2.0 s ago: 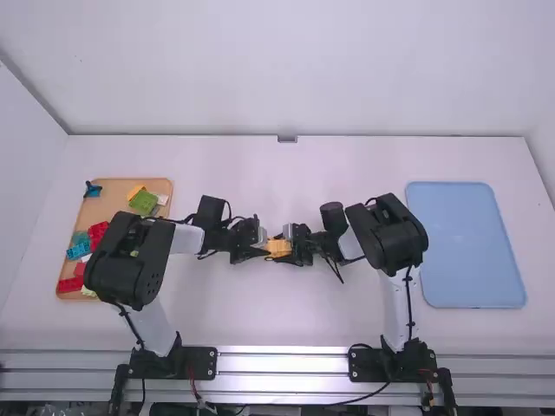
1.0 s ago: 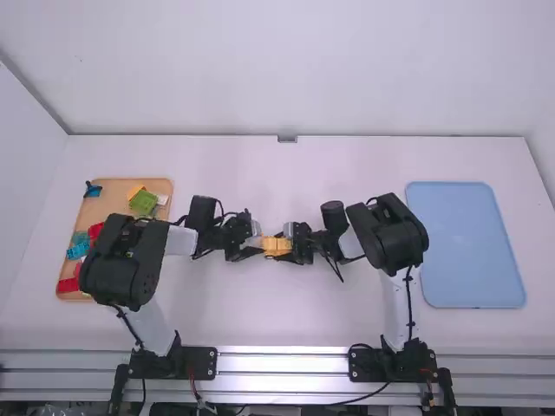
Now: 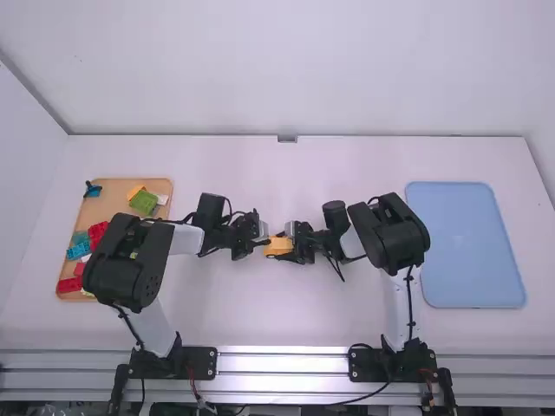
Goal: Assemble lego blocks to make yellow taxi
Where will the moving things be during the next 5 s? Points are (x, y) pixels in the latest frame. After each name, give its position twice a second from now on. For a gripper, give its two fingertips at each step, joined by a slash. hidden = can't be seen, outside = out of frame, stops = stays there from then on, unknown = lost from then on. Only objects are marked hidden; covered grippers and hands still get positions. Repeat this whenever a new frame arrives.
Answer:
robot's left gripper: (270, 242)/(270, 242) (270, 245)/(270, 245) (262, 247)/(262, 247) (219, 200)/(229, 231) (209, 196)/(223, 225) (186, 205)/(214, 202) (159, 214)/(190, 199) (131, 217)/(166, 199) (90, 216)/(128, 189) (53, 239)/(81, 205) (69, 194)/(98, 172)
robot's right gripper: (276, 255)/(276, 237) (275, 256)/(275, 238) (273, 258)/(272, 240) (282, 256)/(284, 225) (317, 231)/(330, 201) (292, 205)/(307, 174) (261, 201)/(272, 167) (249, 187)/(258, 150) (251, 184)/(259, 147) stops

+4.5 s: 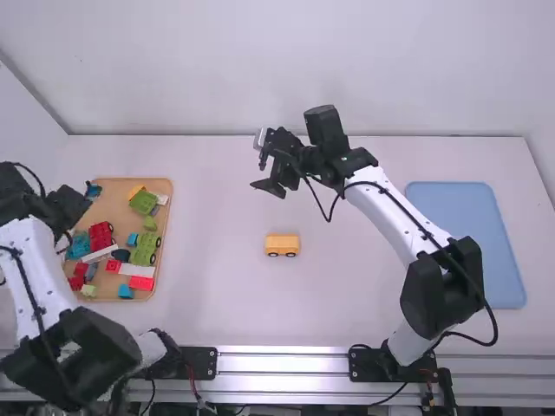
green truck bed block: (143, 202) (143, 202) (143, 202) (143, 202) (143, 202) (143, 202) (144, 202) (147, 204) (155, 209) (152, 211) (150, 212)
robot's left gripper: (53, 239)/(81, 205) (69, 194)/(98, 172) (101, 188)/(128, 174) (101, 198)/(126, 193) (107, 188)/(130, 190) (114, 192)/(129, 194) (116, 194)/(130, 196) (126, 194)/(139, 196) (117, 195)/(146, 201) (120, 193)/(146, 203) (118, 196)/(142, 209)

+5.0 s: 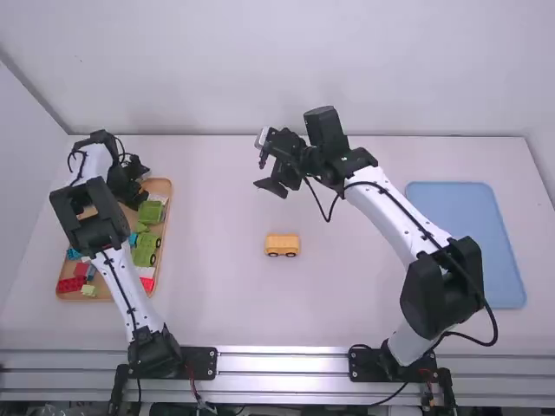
yellow roof block: (139, 190) (139, 187) (139, 185) (134, 175) (126, 152) (214, 181) (254, 182) (264, 182) (274, 182) (279, 183) (280, 184)
robot's left gripper: (118, 196)/(142, 209) (130, 198)/(141, 205) (133, 199)/(138, 202) (131, 197)/(135, 199) (119, 161)/(125, 164) (215, 172)/(220, 176) (250, 182)/(254, 187) (261, 176)/(266, 180) (273, 186)/(279, 190) stops
robot's right gripper: (256, 182)/(267, 146) (256, 182)/(267, 146) (256, 182)/(267, 146) (255, 179)/(266, 143) (259, 173)/(274, 141) (261, 175)/(270, 149) (277, 180)/(288, 151) (283, 184)/(296, 162) (276, 194)/(283, 175) (273, 194)/(282, 175) (273, 189)/(280, 176)

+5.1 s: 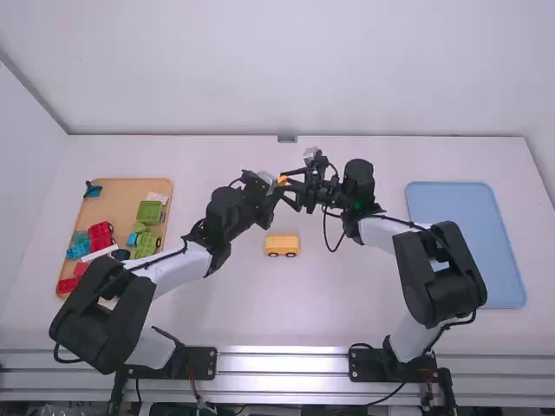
yellow roof block: (280, 184) (280, 184) (281, 188) (296, 196) (284, 206) (282, 207) (281, 201) (268, 201) (251, 211) (252, 234) (247, 245)
robot's left gripper: (277, 187)/(282, 191) (277, 188)/(282, 192) (269, 183)/(297, 203) (272, 189)/(280, 218) (287, 205)/(287, 227) (286, 210)/(287, 218) (285, 200)/(287, 210) (278, 206)/(282, 213) (240, 215)/(246, 221) (246, 238)/(246, 246) (236, 243)/(236, 252)
robot's right gripper: (273, 189)/(280, 176) (272, 186)/(277, 178) (276, 186)/(279, 179) (292, 197)/(291, 188) (280, 211)/(277, 201) (281, 212)/(278, 201) (279, 203)/(277, 193) (282, 201)/(287, 170) (302, 196)/(319, 175) (312, 191)/(331, 169) (305, 191)/(325, 168)

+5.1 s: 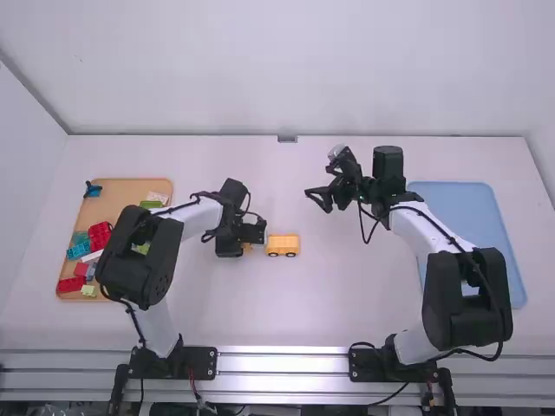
yellow roof block: (245, 246) (243, 244) (242, 244) (242, 243) (241, 242) (240, 240) (251, 226) (268, 233) (269, 236) (272, 237) (279, 239)
robot's left gripper: (236, 239)/(236, 255) (237, 227)/(236, 258) (241, 227)/(245, 255) (243, 238)/(244, 257) (243, 246)/(243, 255) (240, 237)/(240, 246) (249, 222)/(250, 232) (266, 229)/(267, 239) (268, 230)/(269, 240) (272, 231)/(273, 241) (279, 234)/(279, 243)
robot's right gripper: (305, 191)/(325, 168) (306, 190)/(326, 167) (305, 192)/(324, 168) (305, 192)/(324, 168) (305, 193)/(324, 169) (313, 194)/(333, 168) (299, 248)/(302, 216) (286, 260)/(285, 228) (282, 257)/(284, 227) (282, 250)/(283, 233) (282, 251)/(283, 233)

